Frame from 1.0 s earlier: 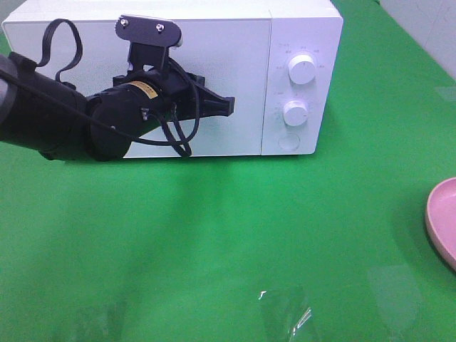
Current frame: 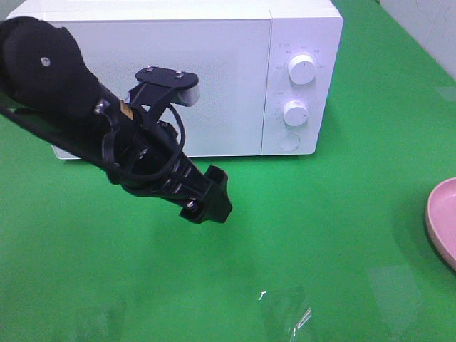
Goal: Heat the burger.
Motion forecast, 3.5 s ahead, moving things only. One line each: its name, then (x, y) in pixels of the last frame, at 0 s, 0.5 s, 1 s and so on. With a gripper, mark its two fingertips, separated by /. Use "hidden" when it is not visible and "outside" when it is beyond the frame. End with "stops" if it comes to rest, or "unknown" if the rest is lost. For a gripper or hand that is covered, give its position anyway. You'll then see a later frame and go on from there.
black robot gripper: (223, 219)/(229, 209) (160, 214)/(169, 204) outside outside outside outside outside outside

